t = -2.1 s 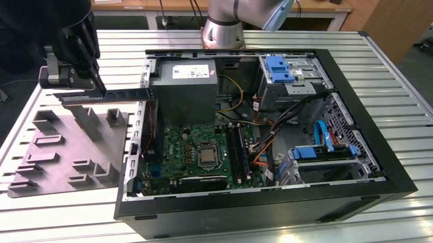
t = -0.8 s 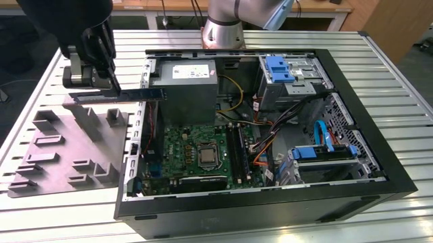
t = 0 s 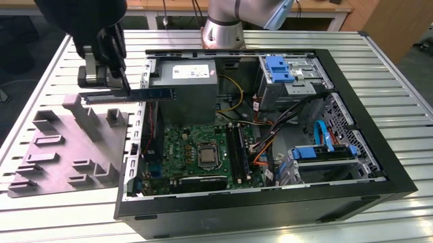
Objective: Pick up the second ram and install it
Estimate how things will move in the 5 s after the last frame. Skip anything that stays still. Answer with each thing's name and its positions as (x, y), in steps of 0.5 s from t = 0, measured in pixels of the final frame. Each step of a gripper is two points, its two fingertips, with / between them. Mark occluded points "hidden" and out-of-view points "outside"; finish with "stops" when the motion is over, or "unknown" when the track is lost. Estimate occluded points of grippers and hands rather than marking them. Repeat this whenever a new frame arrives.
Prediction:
dark blue RAM stick: (129, 96) (134, 96) (142, 95) (152, 95) (161, 95) (169, 95) (178, 95) (185, 95) (190, 97) (193, 99) (196, 101)
gripper: (127, 101)/(127, 102) (133, 101)/(133, 102) (140, 101)/(140, 102) (149, 101)/(149, 101) (159, 100)/(159, 101) (169, 100)/(169, 101) (177, 100)/(177, 101) (184, 100)/(184, 101) (189, 102)/(189, 102) (192, 103)/(192, 104) (194, 106)/(194, 107)

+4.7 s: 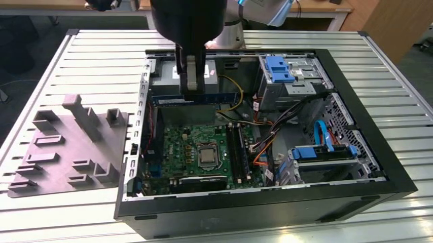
dark blue RAM stick: (194, 100) (197, 102) (200, 104) (201, 106) (203, 107) (203, 109) (204, 111) (205, 114) (205, 115) stops
gripper: (193, 104)/(193, 105) (196, 107)/(196, 107) (200, 109)/(200, 110) (200, 110)/(200, 111) (200, 110)/(200, 111) (200, 114)/(201, 114) (202, 115)/(202, 116) (202, 118)/(202, 118) (202, 119)/(202, 119) stops

